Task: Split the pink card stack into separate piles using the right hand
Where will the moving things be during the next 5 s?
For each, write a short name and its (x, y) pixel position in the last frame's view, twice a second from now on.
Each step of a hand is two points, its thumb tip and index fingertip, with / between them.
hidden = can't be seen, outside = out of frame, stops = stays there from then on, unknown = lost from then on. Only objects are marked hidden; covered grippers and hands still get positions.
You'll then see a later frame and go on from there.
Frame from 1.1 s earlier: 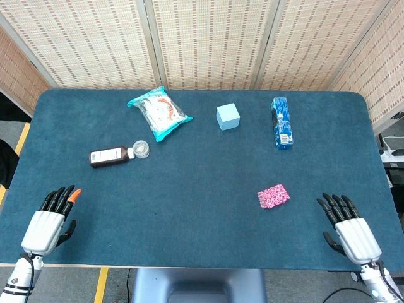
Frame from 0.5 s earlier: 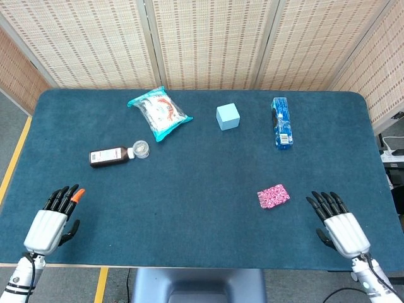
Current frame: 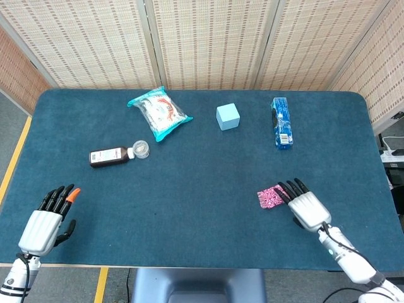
pink patterned card pile: (273, 196) (273, 196) (273, 196) (273, 196) (273, 196) (273, 196) (273, 195) (268, 197) (254, 209) (241, 223) (242, 223)
right robot hand: (294, 218)/(275, 189) (284, 213)/(265, 185) (278, 208)/(263, 184) (275, 207)/(264, 186) (276, 207)/(265, 186) (275, 207)/(264, 186) (274, 207)/(263, 185) (270, 209)/(259, 187) (256, 220)/(244, 200) (244, 232)/(228, 211) (257, 223)/(239, 197)

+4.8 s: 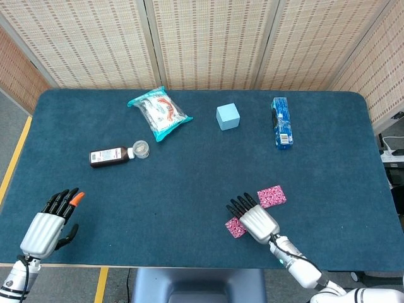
pink patterned card pile: (271, 196) (271, 196) (271, 196) (271, 196) (272, 197) (272, 197) (272, 197) (269, 197) (244, 201) (235, 199) (235, 199)
right robot hand: (246, 230)/(227, 206) (274, 211)/(256, 183) (279, 208)/(263, 182) (276, 208)/(263, 186) (275, 209)/(263, 188) (274, 209)/(263, 189) (273, 209)/(263, 188) (270, 209)/(259, 187) (245, 213)/(234, 192) (237, 212)/(221, 185) (262, 216)/(246, 185)

